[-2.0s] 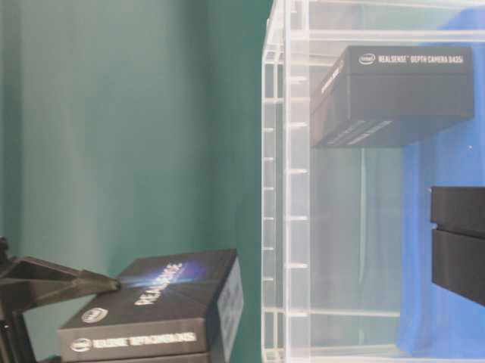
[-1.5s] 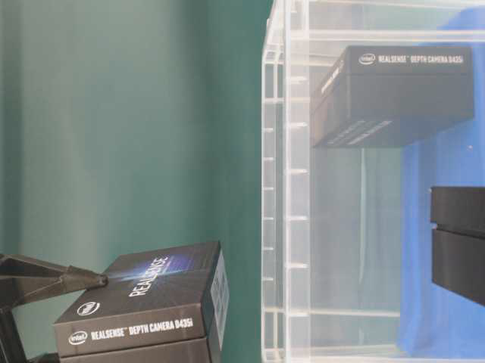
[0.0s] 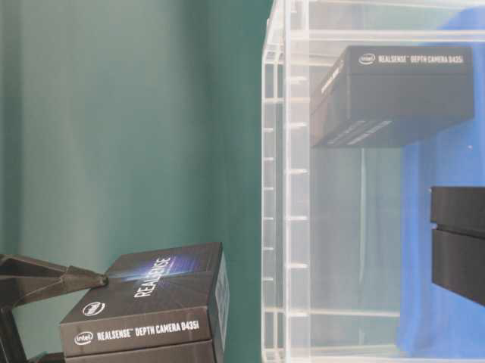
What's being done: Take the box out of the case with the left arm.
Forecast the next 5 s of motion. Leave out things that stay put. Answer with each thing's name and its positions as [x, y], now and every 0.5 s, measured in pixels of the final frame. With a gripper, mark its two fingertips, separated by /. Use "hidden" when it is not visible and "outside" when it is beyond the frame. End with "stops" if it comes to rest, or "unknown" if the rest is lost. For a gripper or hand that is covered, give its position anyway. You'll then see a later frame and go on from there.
black RealSense camera box: [149, 315] [148, 336] [148, 356] [155, 361] hidden [341, 361] hidden hidden hidden hidden hidden
black and teal gripper: [107, 280]/[121, 361] [89, 313]/[104, 361] [71, 347]/[86, 361] outside outside outside outside outside outside outside outside

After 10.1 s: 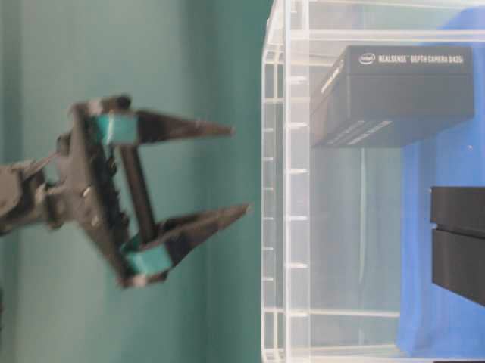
black and teal gripper: [233, 132]/[251, 207] [252, 109]/[269, 183] [270, 86]/[287, 160] [284, 67]/[302, 141] [284, 67]/[302, 141] [288, 68]/[306, 141] [306, 69]/[323, 143] [335, 68]/[351, 143] [367, 63]/[381, 141] [365, 62]/[379, 136] [363, 60]/[377, 132]

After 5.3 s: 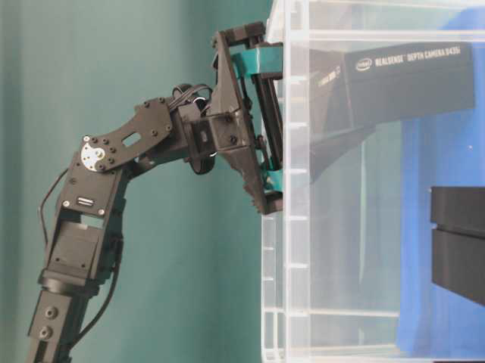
black RealSense camera box: [391, 89] [310, 107] [197, 118] [161, 123] [157, 125] [157, 126] [157, 127] [151, 124] [118, 96] [93, 66] [89, 51]
black and teal gripper: [362, 59]/[376, 129] [273, 79]/[289, 152] [179, 86]/[198, 161] [152, 87]/[170, 163] [149, 88]/[167, 165] [149, 88]/[166, 165] [149, 89]/[166, 166] [143, 83]/[161, 164] [103, 44]/[130, 158] [45, 0]/[83, 172] [32, 0]/[67, 170]

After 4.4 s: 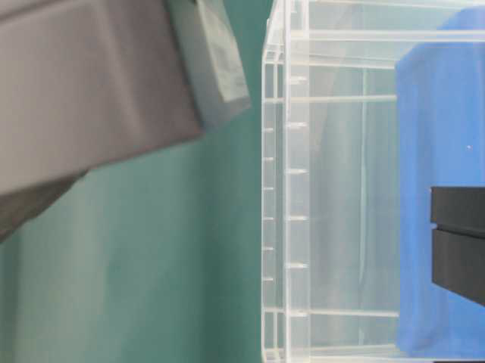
black RealSense camera box: [95, 68] [88, 54] [126, 43] [327, 43] [476, 42] [483, 48] [483, 37] stops
black and teal gripper: [49, 0]/[88, 171] [31, 0]/[66, 173] [73, 0]/[113, 161] [286, 0]/[327, 151] [448, 0]/[477, 138] [477, 0]/[483, 141] [475, 0]/[483, 124] [462, 0]/[483, 112] [430, 0]/[483, 109] [221, 0]/[318, 10] [227, 15]/[306, 95]

